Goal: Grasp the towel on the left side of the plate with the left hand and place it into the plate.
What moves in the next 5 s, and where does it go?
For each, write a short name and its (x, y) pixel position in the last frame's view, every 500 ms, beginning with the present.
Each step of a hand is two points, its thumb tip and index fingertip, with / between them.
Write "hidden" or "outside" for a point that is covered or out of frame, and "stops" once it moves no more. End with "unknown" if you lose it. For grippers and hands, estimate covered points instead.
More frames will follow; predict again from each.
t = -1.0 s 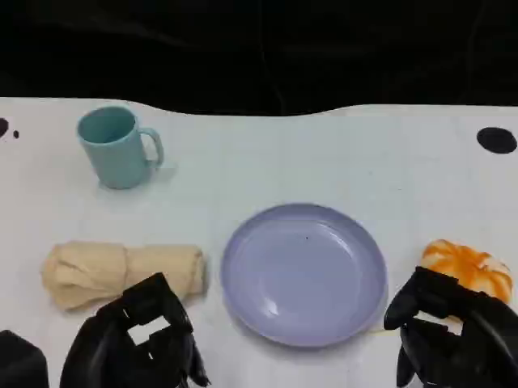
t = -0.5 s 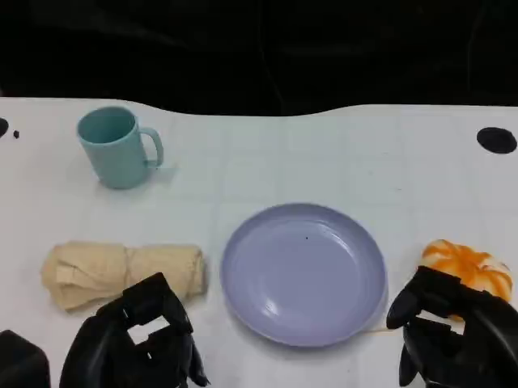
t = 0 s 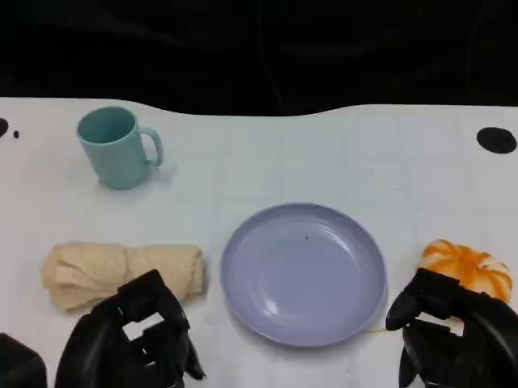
rolled beige towel: (122, 274) (122, 274) (122, 274) (122, 274) (118, 271) (115, 268) (116, 262) (136, 240) (184, 227) (273, 230) (279, 242)
left robot hand: (204, 377)/(188, 327) (193, 329)/(198, 273) (153, 331)/(160, 226) (122, 305)/(139, 208) (118, 298)/(137, 218) (114, 290)/(134, 228) (116, 281)/(135, 231) (143, 261)/(153, 206) (194, 251)/(201, 194) (279, 257)/(295, 200) (280, 261)/(297, 196)
right robot hand: (402, 386)/(388, 327) (396, 386)/(381, 331) (395, 386)/(380, 331) (397, 386)/(382, 334) stops

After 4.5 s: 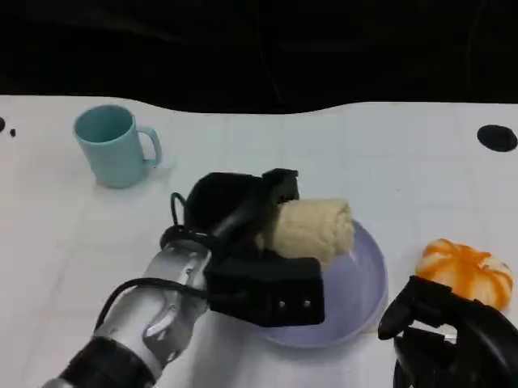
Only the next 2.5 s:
rolled beige towel: (273, 230) (279, 242) (285, 253) (290, 263) stops
left robot hand: (279, 257)/(295, 200) (280, 261)/(297, 196) (282, 266)/(299, 191) (276, 278)/(292, 198) (244, 321)/(245, 254) (212, 364)/(197, 310)
right robot hand: (397, 386)/(381, 336) (395, 386)/(379, 336) (393, 386)/(377, 336) (391, 386)/(375, 336) (389, 386)/(373, 333) (387, 386)/(371, 331)

